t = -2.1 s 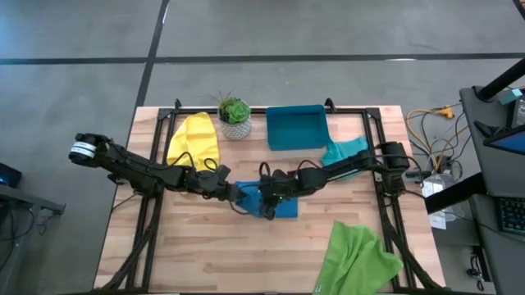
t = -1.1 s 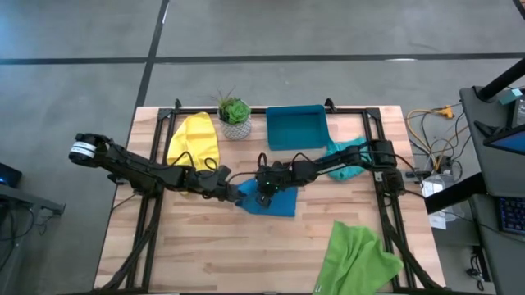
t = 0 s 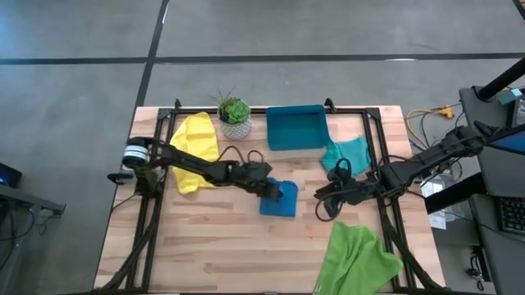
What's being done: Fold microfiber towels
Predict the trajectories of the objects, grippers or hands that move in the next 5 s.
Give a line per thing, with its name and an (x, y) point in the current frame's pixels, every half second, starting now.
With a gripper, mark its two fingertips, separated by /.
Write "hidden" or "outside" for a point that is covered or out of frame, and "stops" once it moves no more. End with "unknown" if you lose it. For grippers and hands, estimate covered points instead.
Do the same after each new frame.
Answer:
robot's left gripper: (282, 195)/(282, 195) (286, 200)/(286, 200) (279, 190)/(284, 194) (244, 181)/(247, 187) (230, 181)/(232, 187) (236, 183)/(237, 190) (263, 195)/(263, 197) (268, 211)/(268, 211) stops
robot's right gripper: (314, 196)/(316, 193) (314, 198)/(316, 194) (310, 195)/(312, 191) (283, 197)/(285, 193) (277, 200)/(281, 192) (275, 201)/(280, 195) (275, 204)/(279, 198) (276, 203)/(280, 197) stops

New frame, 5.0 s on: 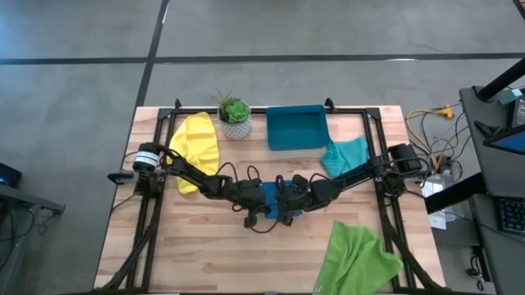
blue microfiber towel: (281, 199) (280, 199) (280, 197) (280, 197) (280, 197) (279, 197) (278, 197) (278, 197) (277, 197) (272, 199) (277, 148)
robot's left gripper: (270, 210)/(270, 210) (270, 210)/(270, 210) (269, 209)/(269, 209) (269, 209)/(269, 209) (271, 195)/(271, 195) (260, 191)/(260, 191) (254, 192)/(254, 192) (251, 197)/(251, 197) (255, 191)/(255, 191) (249, 181)/(249, 181) (250, 176)/(250, 176)
robot's right gripper: (279, 203)/(282, 197) (277, 207)/(277, 206) (283, 193)/(283, 193) (293, 177)/(293, 177) (287, 201)/(287, 201) (283, 207)/(283, 202) (284, 218)/(283, 208) (283, 212)/(283, 207) (279, 208)/(279, 208) (273, 190)/(273, 190) (280, 144)/(280, 144)

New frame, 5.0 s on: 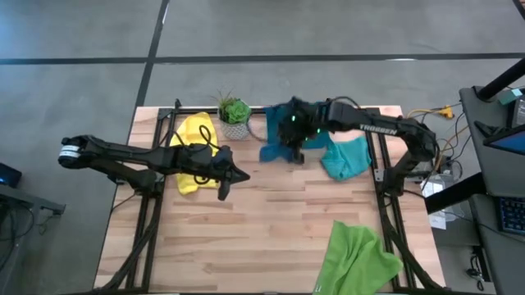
blue microfiber towel: (277, 148) (281, 139) (284, 130) stops
robot's left gripper: (250, 176)/(250, 176) (250, 168)/(250, 168) (250, 162)/(250, 162) (250, 160)/(250, 160) (250, 160)/(250, 160) (250, 160)/(250, 160) (250, 161)/(250, 161) (251, 161)/(251, 161) (253, 156)/(253, 156) stops
robot's right gripper: (280, 144)/(280, 144) (286, 105)/(286, 105) (284, 122)/(284, 122) (285, 133)/(285, 133) (285, 141)/(285, 139) (293, 134)/(292, 129) (292, 140)/(292, 140) (285, 127)/(285, 127) (289, 115)/(289, 115) (325, 143)/(325, 143) (330, 157)/(334, 153)

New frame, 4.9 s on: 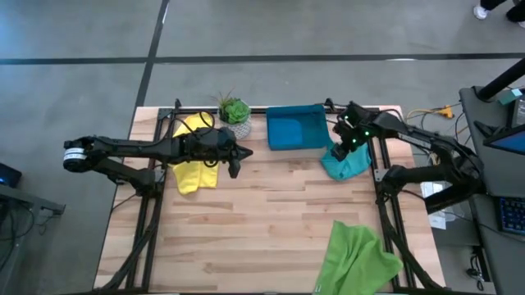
turquoise microfiber towel: (345, 158) (346, 157) (346, 156) (342, 161) (318, 185) (298, 208) (292, 224) (291, 208) (286, 225) (285, 213) (270, 200)
robot's left gripper: (253, 152)/(253, 152) (253, 153)/(253, 153) (253, 153)/(253, 153) (257, 152)/(257, 152) (269, 159)/(269, 159) (291, 171)/(291, 171) (290, 178)/(290, 178) (291, 191)/(289, 193) (299, 198)/(287, 207) (294, 202)/(288, 206) (278, 191)/(278, 191)
robot's right gripper: (331, 155)/(334, 152) (331, 164)/(335, 161) (332, 161)/(332, 161) (335, 153)/(335, 153) (321, 175)/(321, 175) (302, 195)/(302, 195) (295, 212)/(295, 212) (295, 210)/(295, 210) (289, 205)/(289, 205) (287, 197)/(287, 197) (291, 193)/(291, 193)

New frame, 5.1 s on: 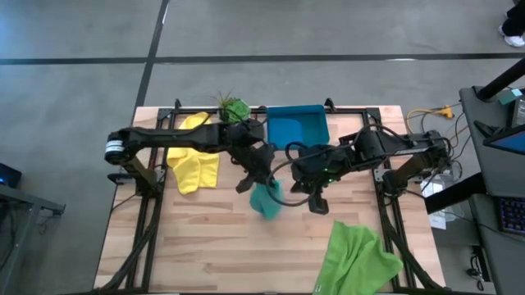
turquoise microfiber towel: (267, 197) (250, 184) (256, 163) (260, 177) (263, 198) (265, 206) (265, 209) (264, 206) (263, 206) (260, 209) (258, 210)
robot's left gripper: (276, 186)/(276, 186) (259, 168)/(259, 169) (266, 146)/(266, 146) (273, 198)/(273, 199) (268, 187)/(266, 198) (248, 170)/(249, 179) (253, 180)/(253, 187) (252, 179)/(252, 180) (257, 185)/(257, 185) (258, 191)/(258, 191) (255, 189)/(255, 189)
robot's right gripper: (292, 191)/(292, 191) (299, 181)/(299, 181) (314, 172)/(314, 172) (305, 177)/(305, 177) (292, 203)/(292, 203) (277, 219)/(277, 219) (284, 215)/(284, 215) (280, 196)/(280, 196) (271, 173)/(271, 167) (265, 184)/(262, 177) (266, 199)/(261, 194)

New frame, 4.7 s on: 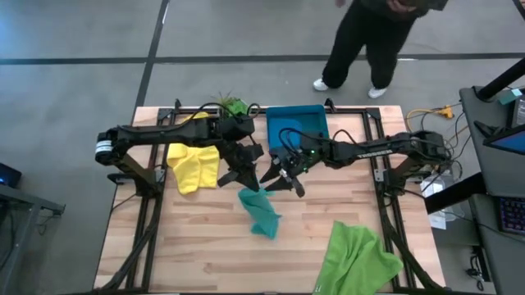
turquoise microfiber towel: (259, 211) (257, 209) (257, 207) (258, 205) (259, 202) (265, 175) (274, 165) (278, 193) (279, 205) (279, 210) (279, 216)
robot's left gripper: (258, 191)/(258, 191) (252, 189)/(252, 189) (253, 187)/(253, 187) (251, 186)/(251, 186) (248, 185)/(248, 185) (241, 153)/(241, 153) (250, 160)/(250, 160) (249, 214)/(249, 214) (246, 223)/(244, 230) (242, 227)/(238, 238) (240, 234)/(234, 246)
robot's right gripper: (264, 190)/(260, 183) (266, 197)/(261, 192) (261, 198)/(259, 188) (263, 199)/(262, 193) (268, 189)/(268, 189) (300, 161)/(300, 161) (305, 173)/(305, 173) (304, 227)/(304, 227) (305, 244)/(304, 241) (308, 252)/(308, 245) (310, 263)/(310, 255)

